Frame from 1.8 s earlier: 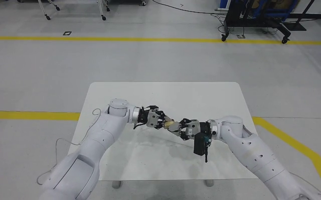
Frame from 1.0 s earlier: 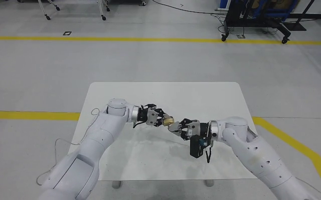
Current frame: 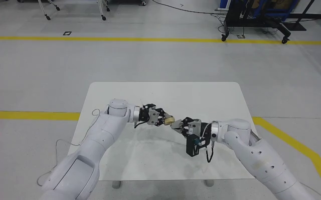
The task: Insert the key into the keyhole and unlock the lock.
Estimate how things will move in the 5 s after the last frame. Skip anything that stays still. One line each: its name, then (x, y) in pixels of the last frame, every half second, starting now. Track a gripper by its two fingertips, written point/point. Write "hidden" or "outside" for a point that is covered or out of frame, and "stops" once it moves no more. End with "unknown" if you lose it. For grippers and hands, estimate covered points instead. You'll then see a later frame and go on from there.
brass padlock: (169, 120) (169, 119) (169, 117) (168, 117) (168, 116) (166, 114) (166, 112) (165, 107) (164, 105) (164, 106) (164, 108)
small metal key: (172, 125) (173, 124) (173, 123) (173, 122) (173, 121) (172, 119) (170, 118) (179, 113) (177, 111) (170, 113) (172, 114)
robot's left gripper: (174, 119)/(174, 118) (173, 118)/(173, 118) (172, 115)/(172, 115) (172, 115)/(172, 114) (171, 114)/(171, 114) (171, 114)/(171, 114) (168, 109)/(168, 108) (167, 104)/(167, 104) stops
robot's right gripper: (171, 126)/(171, 126) (171, 125)/(171, 125) (173, 123)/(173, 123) (174, 123)/(174, 123) (172, 121)/(172, 121) (174, 120)/(173, 120) (172, 118)/(172, 118) (185, 111)/(185, 111) (173, 113)/(173, 113) stops

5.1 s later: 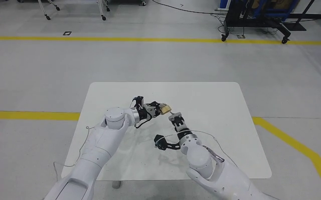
robot's right gripper: (174, 114)/(174, 114) (173, 115)/(173, 115) (173, 114)/(173, 114) (172, 113)/(172, 113) (173, 112)/(173, 112) (179, 128)/(174, 106) (171, 133)/(174, 107) (177, 135)/(177, 131) (173, 123)/(173, 123) (170, 120)/(170, 119) (168, 121)/(170, 111)

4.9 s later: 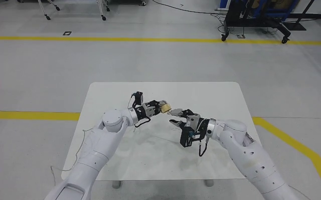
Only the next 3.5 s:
brass padlock: (165, 107) (166, 106) (166, 106) (167, 105) (165, 109) (172, 124) stops
small metal key: (168, 112) (169, 111) (171, 110) (172, 109) (170, 115) (176, 129) stops
robot's left gripper: (167, 103)/(167, 103) (166, 102)/(166, 102) (168, 103)/(168, 103) (167, 101)/(167, 101) (166, 103)/(166, 102) (172, 118)/(172, 118) (169, 124)/(181, 115) (150, 110)/(167, 96)
robot's right gripper: (170, 122)/(171, 110) (165, 116)/(167, 109) (167, 110)/(167, 109) (171, 110)/(171, 109) (172, 123)/(179, 105) (190, 133)/(207, 104) stops

